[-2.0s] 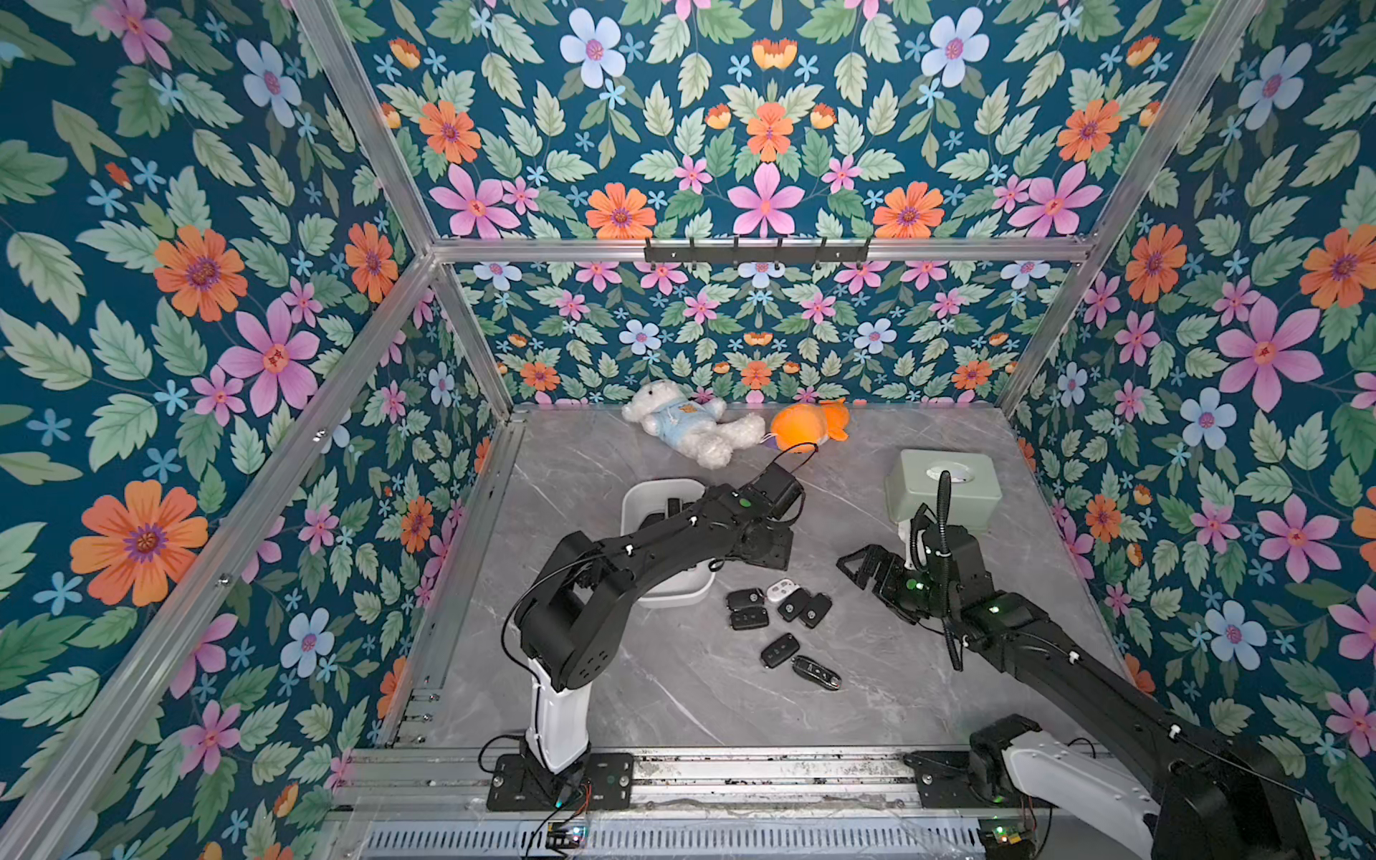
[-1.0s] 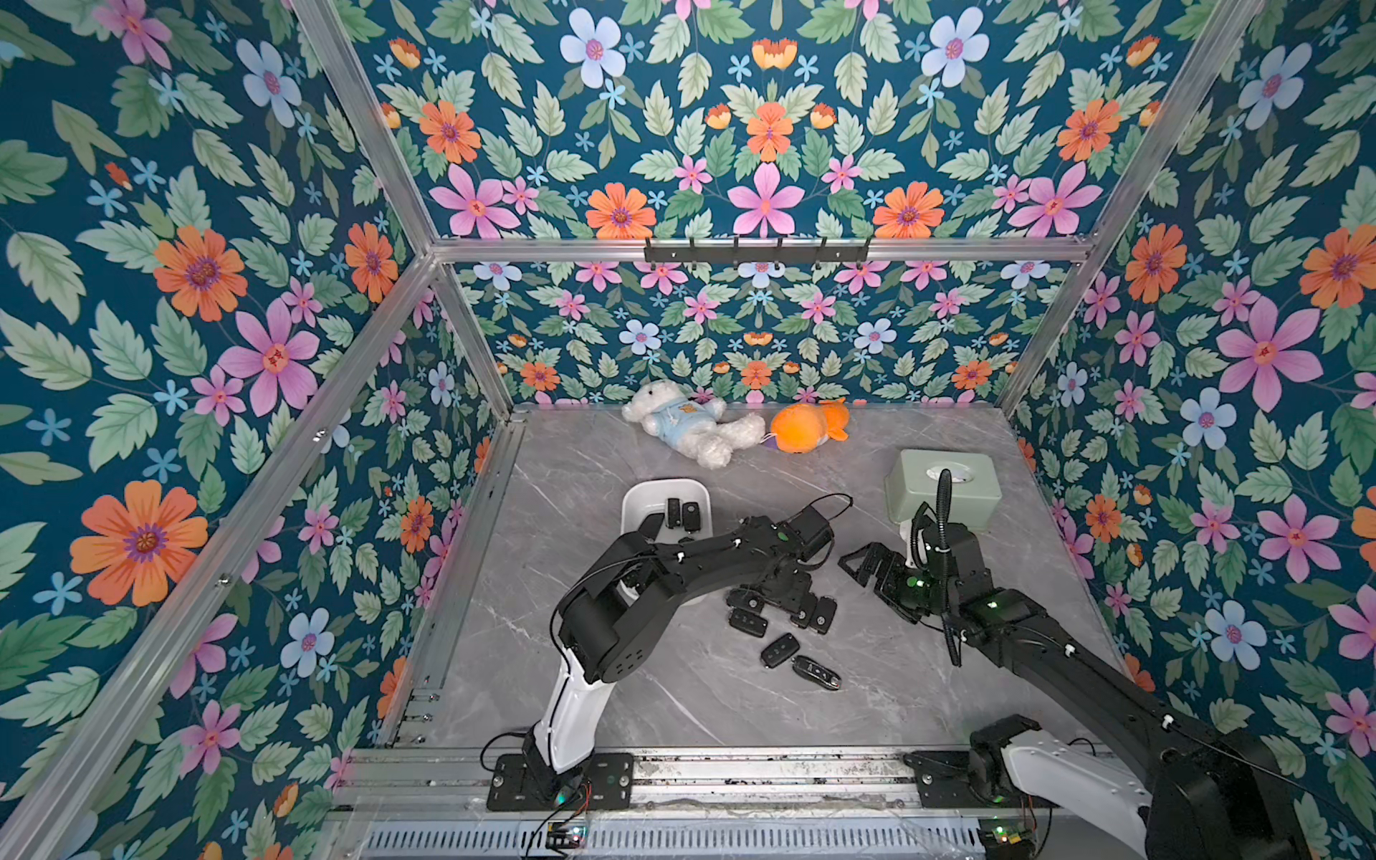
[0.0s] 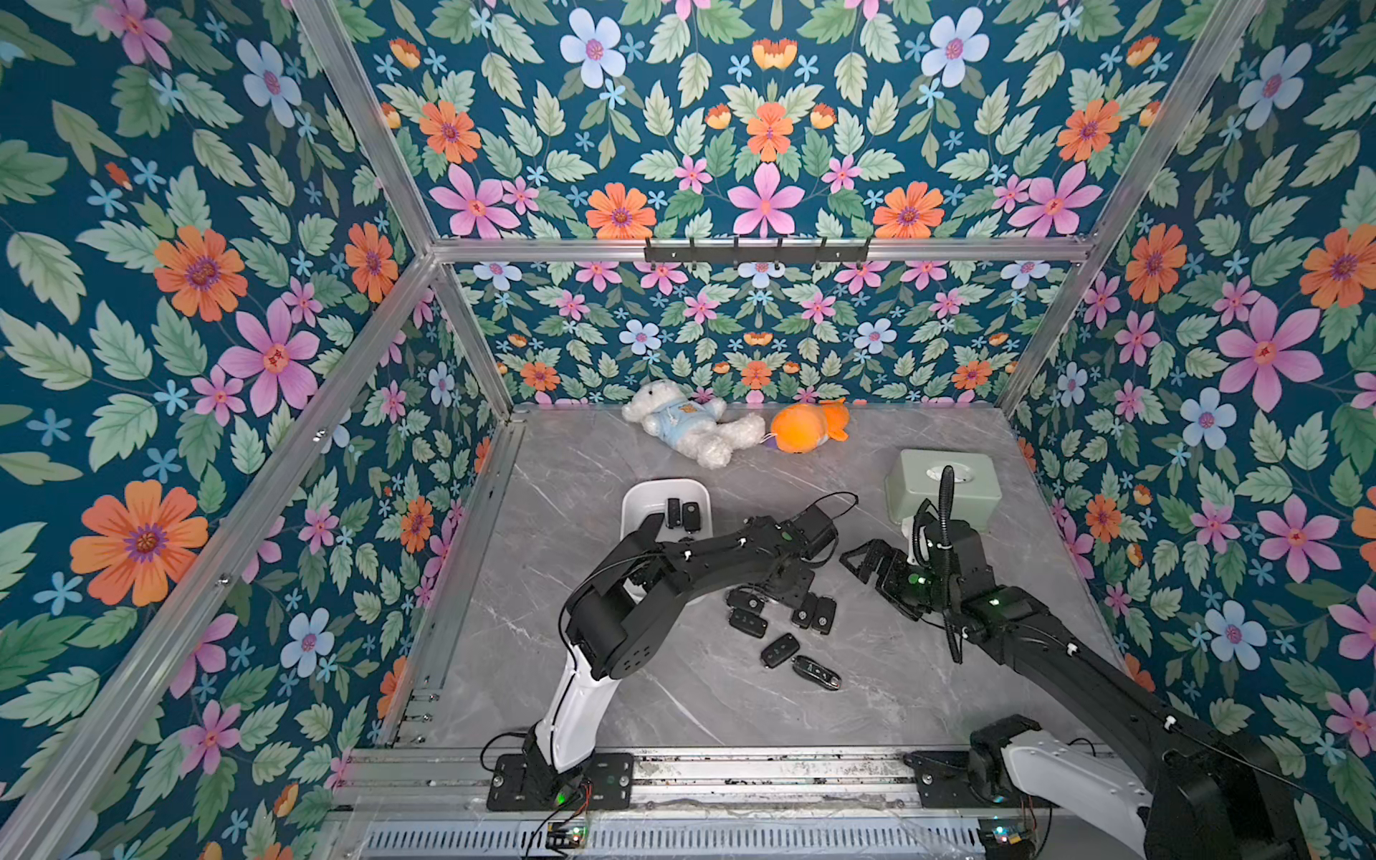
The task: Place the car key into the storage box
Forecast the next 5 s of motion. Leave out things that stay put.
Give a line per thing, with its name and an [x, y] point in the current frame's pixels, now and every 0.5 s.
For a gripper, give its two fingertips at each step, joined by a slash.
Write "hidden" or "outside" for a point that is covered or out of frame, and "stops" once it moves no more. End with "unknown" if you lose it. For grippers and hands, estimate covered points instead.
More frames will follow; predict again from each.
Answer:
white car key: hidden hidden [778, 587] hidden hidden [664, 562] stops
robot's left gripper: [769, 587]/[790, 598] [771, 589]/[786, 596] [784, 554]/[800, 560] [743, 524]/[760, 526] [665, 541]/[681, 540] [656, 553]/[672, 552] [662, 558]/[678, 557] [660, 538]/[688, 535] [649, 508]/[699, 495] [659, 509]/[703, 493] [647, 532]/[688, 513]
robot's right gripper: [840, 558]/[874, 586] [841, 559]/[874, 586] [843, 558]/[875, 586] [840, 542]/[869, 570] [841, 539]/[869, 567] [866, 534]/[892, 561] [850, 540]/[879, 569] [841, 547]/[874, 574] [830, 566]/[865, 590] [812, 588]/[844, 610] [813, 607]/[841, 624]

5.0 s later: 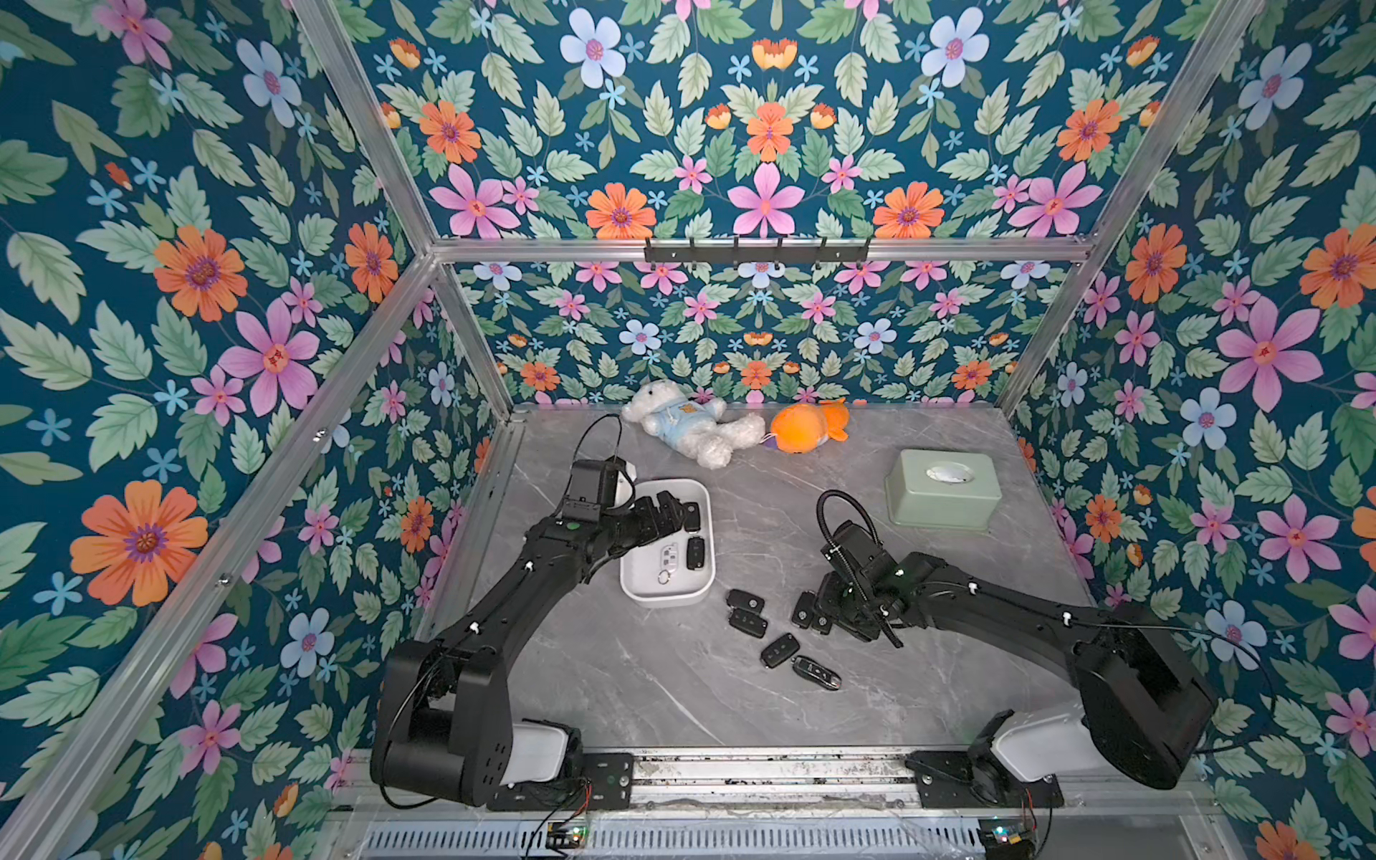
black car key: [823, 615] [823, 615] [823, 615] [823, 615] [819, 603] [815, 591] hidden [649, 538] [646, 558] stops
robot's left gripper: [647, 531]/[688, 513] [648, 542]/[687, 520] [646, 542]/[685, 519] [647, 539]/[685, 516] [635, 537]/[673, 512] [627, 535]/[662, 508] [615, 550]/[647, 519] [591, 550]/[623, 516] [571, 551]/[605, 515] [574, 559]/[608, 523] [591, 546]/[619, 512]
robot's right gripper: [813, 607]/[841, 624] [815, 611]/[841, 626] [818, 616]/[840, 627] [819, 616]/[842, 626] [823, 615]/[841, 622] [798, 571]/[816, 580] [714, 519]/[731, 526] [646, 530]/[662, 533] [641, 552]/[658, 554] [633, 553]/[659, 557] [647, 518]/[675, 523]

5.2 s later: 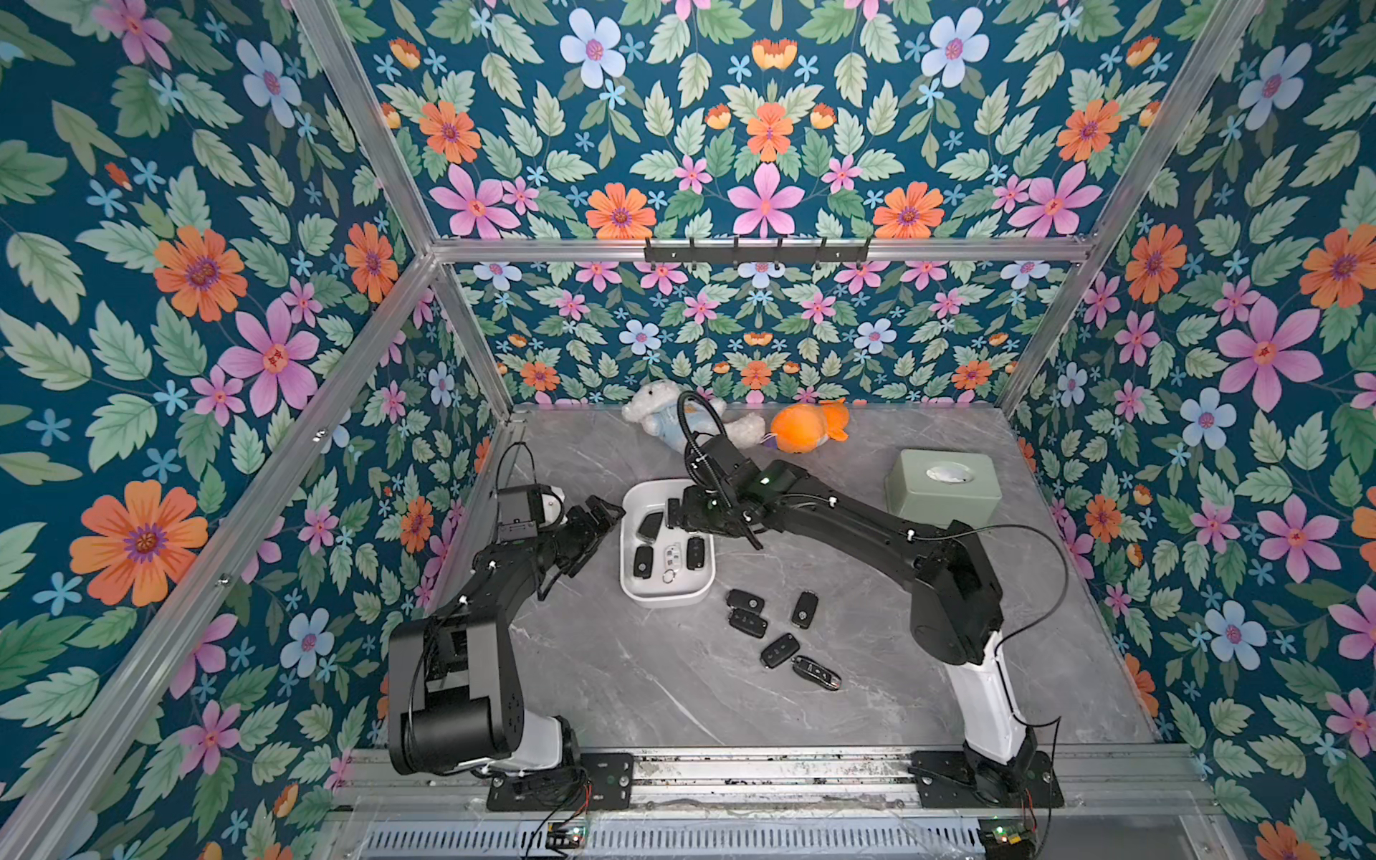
white storage box: [667, 542] [671, 542] [687, 536] [703, 531] stops
white car key: [671, 561] [673, 561] [688, 558] [703, 555] stops
black car key: [643, 561] [645, 561] [661, 558] [677, 555] stops
black car key: [804, 608] [804, 608] [804, 610] [804, 611] [802, 611] [795, 611] [785, 572] [748, 529] [719, 529] [708, 534] [707, 535]
black car key: [694, 553] [697, 553] [711, 546] [725, 540] stops
robot's left gripper: [597, 545]/[624, 511] [629, 547]/[654, 514] [658, 541]/[684, 511] [652, 537]/[679, 507] [638, 540]/[666, 508] [628, 547]/[657, 514] [624, 542]/[652, 510] [617, 544]/[645, 511] [611, 547]/[641, 515] stops
robot's right gripper: [679, 517]/[708, 522] [753, 559]/[782, 569] [789, 587]/[820, 602] [793, 598]/[824, 614] [786, 599]/[813, 613] [789, 604]/[807, 612] [779, 562]/[798, 570] [744, 518]/[763, 524] [711, 513]/[729, 516] [710, 533]/[728, 535] [701, 531]/[724, 533]

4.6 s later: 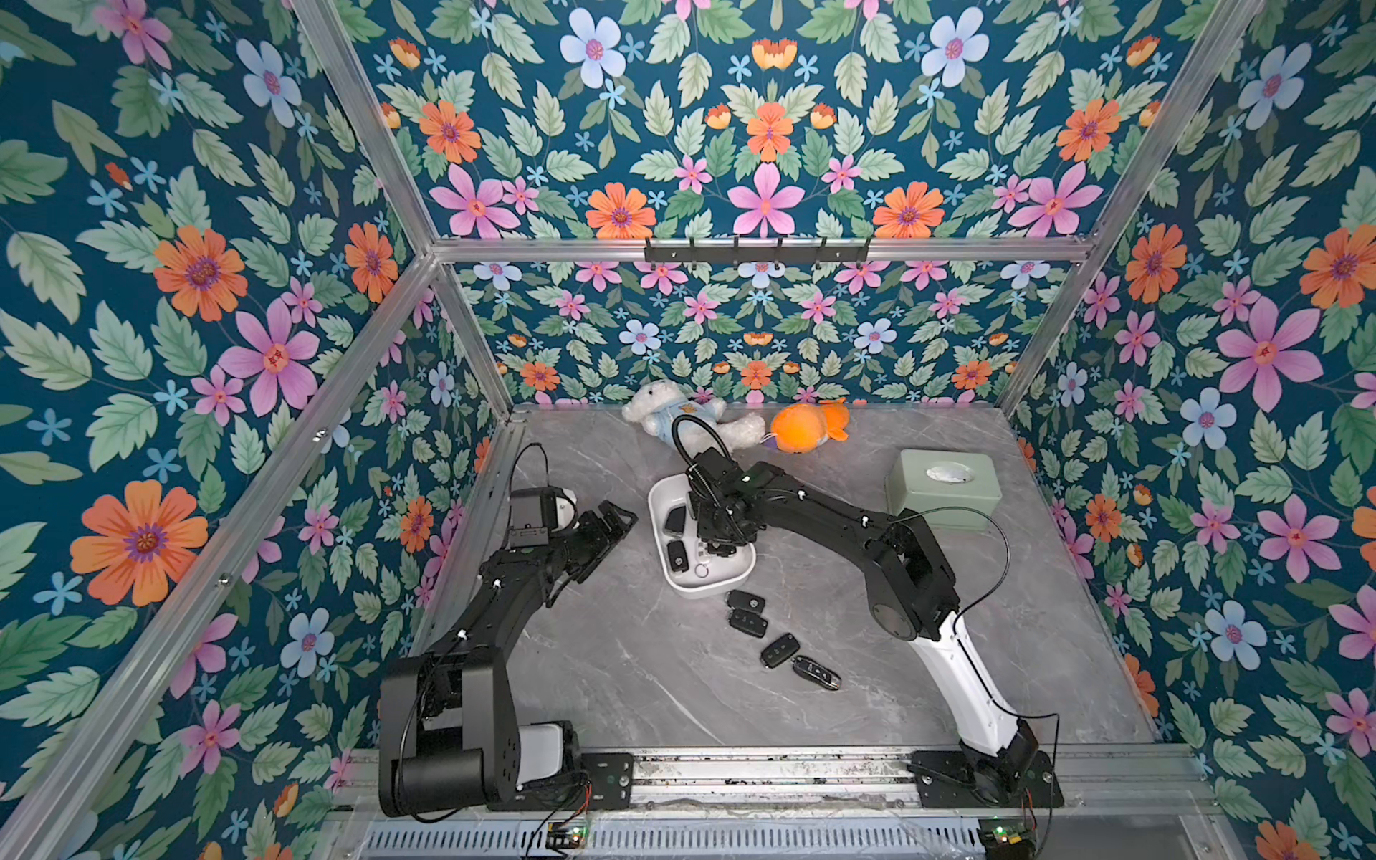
black and silver car key: [817, 673] [817, 673] [817, 673] [817, 673] [817, 673] [815, 674] [800, 684] [800, 684] [800, 684] [796, 677] [785, 623]
robot's left gripper: [606, 551]/[635, 518] [603, 552]/[632, 518] [610, 543]/[639, 511] [650, 526]/[685, 504] [674, 526]/[714, 513] [673, 531]/[714, 519] [671, 530]/[712, 517] [668, 527]/[710, 516] [665, 528]/[707, 517] [645, 527]/[689, 513] [624, 528]/[667, 510]
robot's right gripper: [709, 533]/[726, 535] [701, 531]/[725, 534] [712, 515]/[738, 519] [778, 569]/[804, 578] [816, 627]/[842, 641] [799, 646]/[825, 662] [786, 662]/[814, 677] [786, 669]/[813, 679] [790, 675]/[814, 681] [790, 671]/[810, 675] [780, 612]/[799, 618]

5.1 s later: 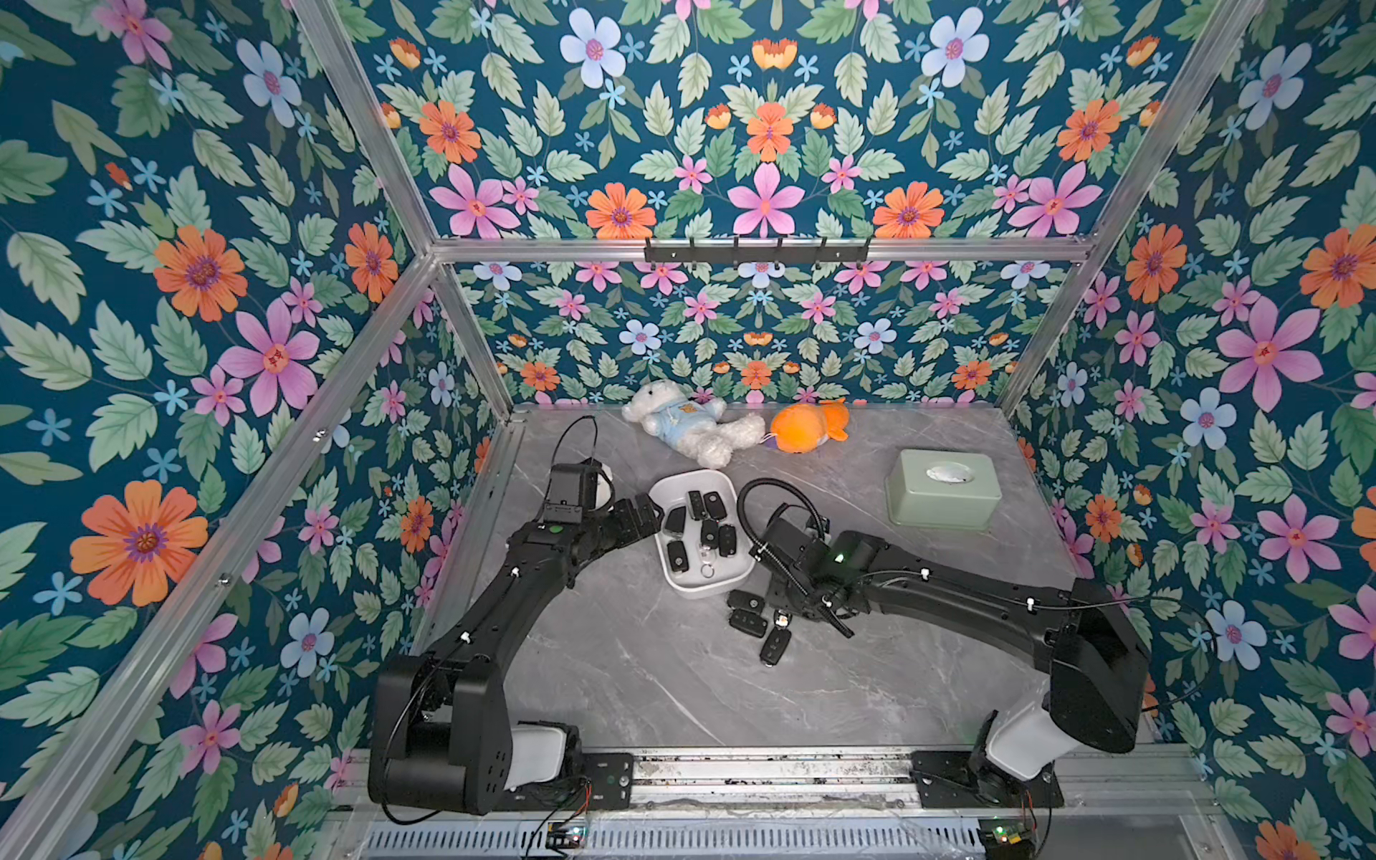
black and silver car key: [783, 611] [722, 533] [684, 516] [684, 526] [684, 531] [684, 531] [684, 531] hidden [684, 531] stops
robot's left gripper: [620, 532]/[663, 513] [614, 551]/[651, 524] [611, 550]/[648, 523] [608, 550]/[646, 524] [608, 547]/[646, 521] [607, 546]/[646, 521] [619, 534]/[657, 511] [664, 526]/[707, 508] [722, 550]/[773, 545] [760, 596]/[813, 603] [756, 651]/[809, 663]
robot's right gripper: [778, 594]/[797, 601] [731, 524]/[749, 529] [681, 491]/[699, 494] [676, 513]/[693, 515] [676, 521]/[693, 524] [671, 519]/[694, 524] [682, 481]/[711, 488] [745, 498]/[790, 512] [820, 554]/[864, 577] [851, 587]/[893, 615] [860, 597]/[902, 625]

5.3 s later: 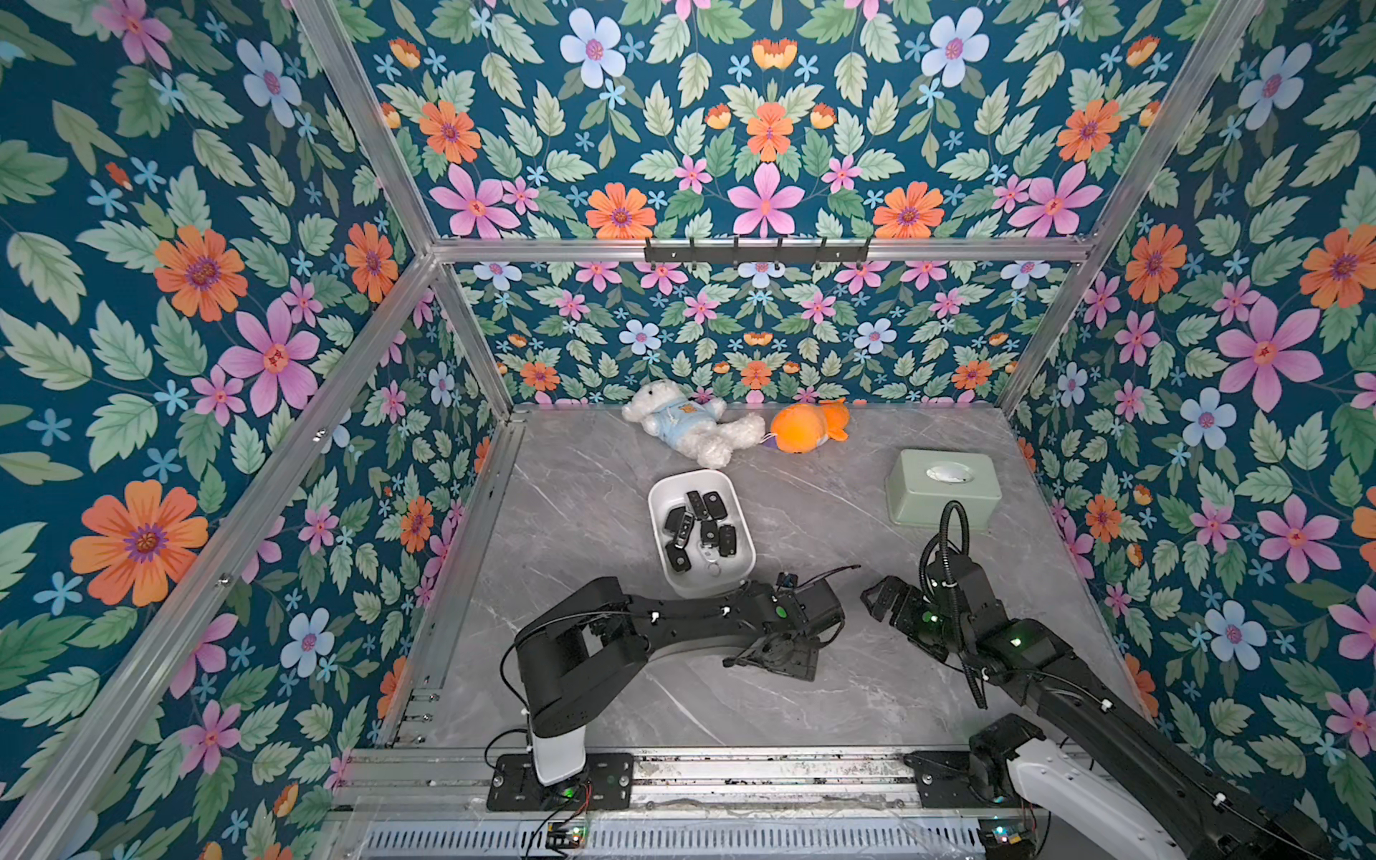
robot's left gripper: [756, 655]/[802, 665] [762, 654]/[798, 665] [771, 646]/[793, 653] [788, 637]/[807, 643] [781, 580]/[800, 581] [720, 520]/[737, 516] [700, 508]/[716, 504] [695, 508]/[712, 504] [687, 500]/[718, 491] [666, 530]/[703, 511] [648, 566]/[689, 536]
robot's right gripper: [861, 597]/[903, 626] [866, 597]/[907, 625] [870, 597]/[912, 625] [873, 599]/[914, 628] [864, 590]/[906, 620] [845, 557]/[884, 587] [832, 541]/[872, 571] [827, 539]/[868, 566] [812, 563]/[856, 571] [770, 608]/[812, 592] [754, 630]/[792, 606]

